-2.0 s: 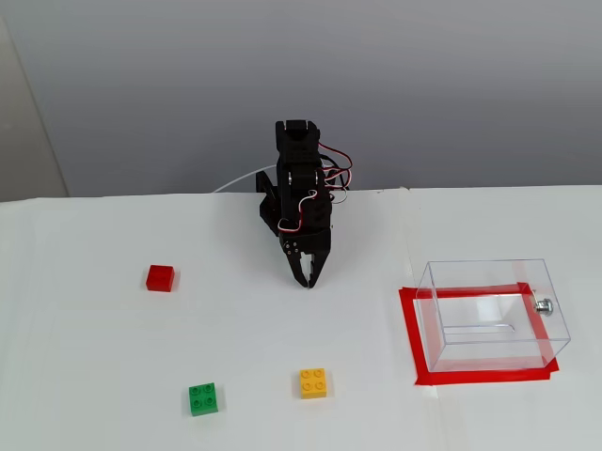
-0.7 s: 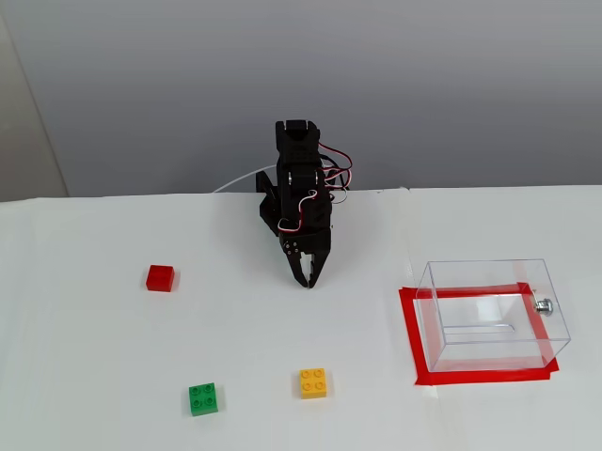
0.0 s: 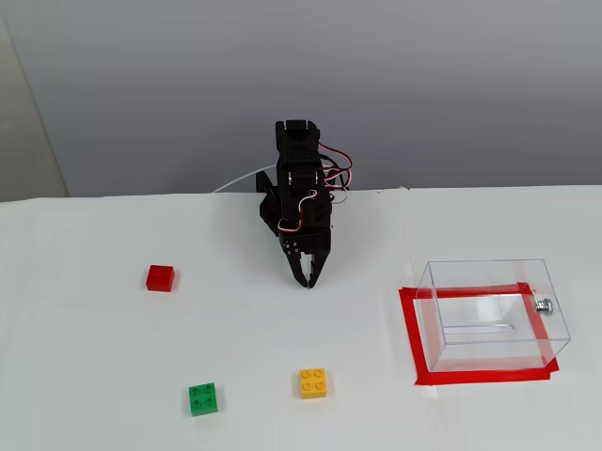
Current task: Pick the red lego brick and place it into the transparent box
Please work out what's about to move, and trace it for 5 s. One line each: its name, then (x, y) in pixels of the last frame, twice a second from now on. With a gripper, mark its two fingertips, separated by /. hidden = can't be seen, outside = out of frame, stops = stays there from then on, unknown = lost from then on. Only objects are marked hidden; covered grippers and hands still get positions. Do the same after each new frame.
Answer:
gripper: (308, 304)/(308, 304) (308, 304)/(308, 304) (311, 304)/(311, 304) (309, 303)/(309, 303) (281, 304)/(281, 304) (227, 291)/(227, 291) (202, 259)/(202, 259) (182, 259)/(182, 259) (162, 282)/(162, 282) stops

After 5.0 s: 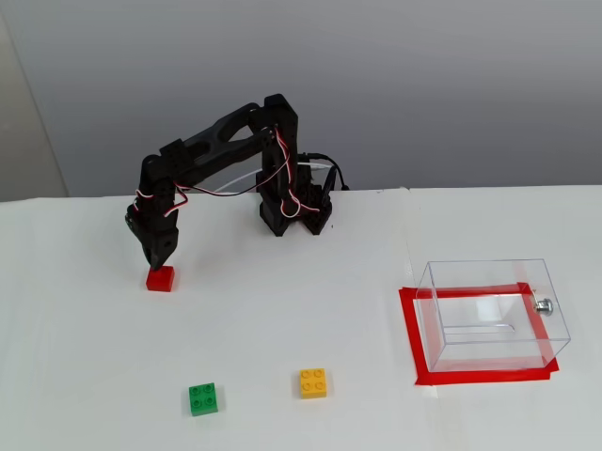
red lego brick: (160, 278) (160, 278) (160, 278) (160, 278) (160, 278) (162, 278) (163, 275) (174, 260) (218, 255) (299, 255) (379, 247)
gripper: (162, 280)/(162, 279) (163, 286)/(151, 266) (174, 299)/(153, 284) (183, 294)/(155, 285) (186, 295)/(157, 289) (184, 297)/(165, 293) (182, 297)/(166, 293) (185, 281)/(169, 273) (216, 285)/(196, 278) (302, 296)/(279, 296) (412, 263)/(397, 273)

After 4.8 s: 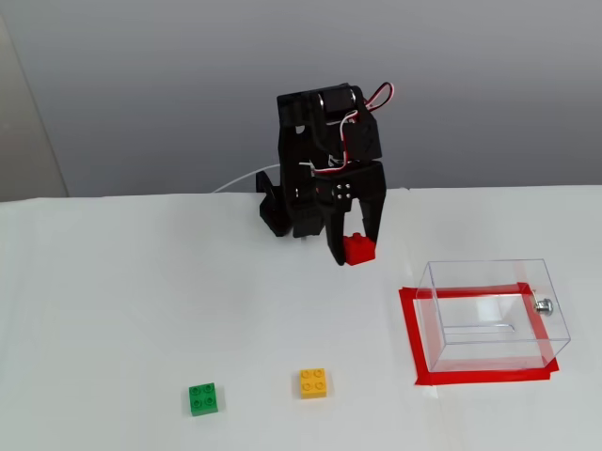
red lego brick: (358, 249) (410, 245) (459, 247) (490, 272) (497, 286) (473, 328) (467, 345) stops
gripper: (369, 282)/(349, 288) (441, 240)/(433, 252) (465, 269)/(458, 282) (497, 285)/(492, 299) (504, 289)/(500, 303) (502, 293)/(494, 318) (502, 293)/(494, 318) (488, 289)/(488, 290) (470, 262)/(470, 262) (376, 257)/(376, 257) (325, 256)/(325, 256)

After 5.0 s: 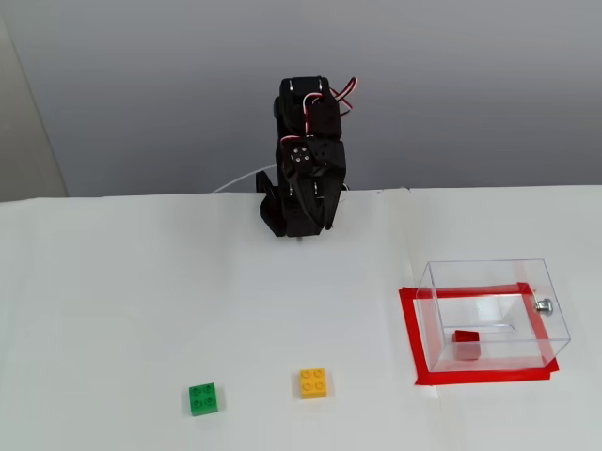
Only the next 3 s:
gripper: (325, 256)/(325, 256) (310, 285)/(310, 285) (308, 326)/(308, 326) (310, 318)/(310, 318) (309, 310)/(309, 310) stops

